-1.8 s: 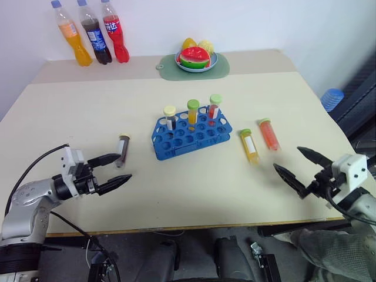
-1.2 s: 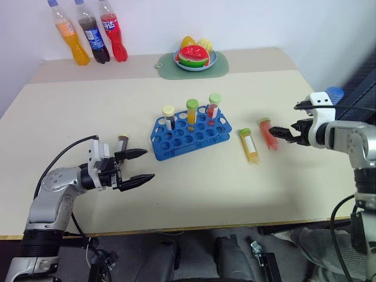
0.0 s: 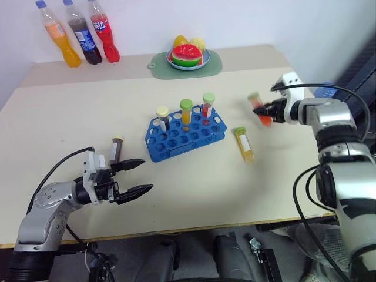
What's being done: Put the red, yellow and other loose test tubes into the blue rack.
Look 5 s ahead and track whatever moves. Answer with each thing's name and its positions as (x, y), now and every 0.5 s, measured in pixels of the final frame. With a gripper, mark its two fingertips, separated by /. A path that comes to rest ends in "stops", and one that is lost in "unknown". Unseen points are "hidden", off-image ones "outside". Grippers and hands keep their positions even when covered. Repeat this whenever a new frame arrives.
red test tube with green cap: (260, 109) (224, 93) (211, 114) (211, 112) (217, 112) (215, 110) (216, 110) (217, 110) (215, 110) (216, 119) (218, 124)
left gripper: (146, 161)/(154, 185) (148, 156)/(156, 180) (145, 159)/(154, 183) (147, 158)/(157, 182) (149, 155)/(159, 178) (150, 155)/(161, 178) (154, 155)/(165, 178) (159, 155)/(168, 178) stops
right gripper: (253, 111)/(261, 106) (216, 92)/(230, 88) (204, 112)/(216, 108) (204, 109)/(216, 106) (210, 108)/(223, 107) (207, 111)/(221, 107) (204, 124)/(225, 110) (205, 116)/(224, 105) (209, 114)/(220, 108) (210, 122)/(220, 116) (212, 130)/(230, 112)

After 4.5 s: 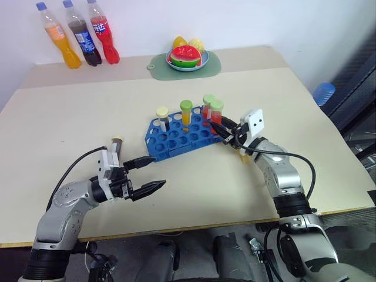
yellow test tube with green cap: (243, 145) (243, 145) (243, 145) (243, 145) (241, 148) (238, 155) (208, 133) (193, 122) (188, 118) stops
right gripper: (210, 122)/(220, 116) (212, 130)/(230, 112) (229, 139)/(250, 130) (233, 144)/(249, 139) (231, 148)/(243, 144) (230, 157)/(240, 149) (201, 135)/(214, 128) (187, 122)/(199, 117) (180, 119)/(192, 113) (179, 126)/(194, 114) (180, 127)/(194, 115)

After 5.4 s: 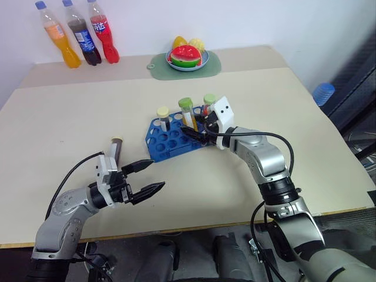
yellow test tube with green cap: (189, 118) (192, 119) (194, 120) (198, 119) (200, 118) (197, 123) (197, 127) (199, 129) (200, 129) stops
dark test tube with cream cap: (115, 153) (115, 153) (115, 153) (115, 153) (115, 153) (115, 153) (115, 153) (115, 153) (116, 153) (120, 153) (125, 152)
blue test tube rack: (184, 134) (186, 134) (187, 134) (188, 134) (188, 134) (188, 134) (188, 134) (188, 134) (189, 134) (192, 133) (192, 133)
left gripper: (154, 160)/(165, 183) (154, 160)/(166, 182) (155, 159)/(166, 181) (155, 158)/(166, 180) (156, 158)/(167, 180) (155, 158)/(167, 180) (152, 155)/(165, 175) (139, 143)/(151, 156) (125, 138)/(119, 140) (128, 142)/(119, 143) (131, 148)/(124, 148)
right gripper: (180, 127)/(194, 116) (185, 126)/(197, 119) (189, 126)/(200, 120) (193, 125)/(204, 120) (194, 123)/(206, 118) (191, 127)/(202, 122) (188, 135)/(202, 125) (197, 150)/(212, 133) (221, 166)/(233, 143) (219, 164)/(231, 141) (218, 164)/(230, 141)

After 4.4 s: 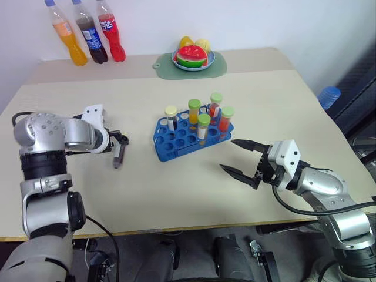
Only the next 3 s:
dark test tube with cream cap: (120, 152) (120, 154) (144, 146) (167, 137) (185, 129) stops
left gripper: (129, 140)/(119, 141) (128, 150)/(119, 149) (146, 141)/(144, 143) (164, 133)/(170, 138) (180, 125)/(192, 132) (181, 125)/(193, 131) (179, 127)/(191, 134)
right gripper: (219, 164)/(231, 140) (217, 164)/(230, 141) (221, 163)/(234, 141) (224, 162)/(238, 141) (226, 161)/(241, 140) stops

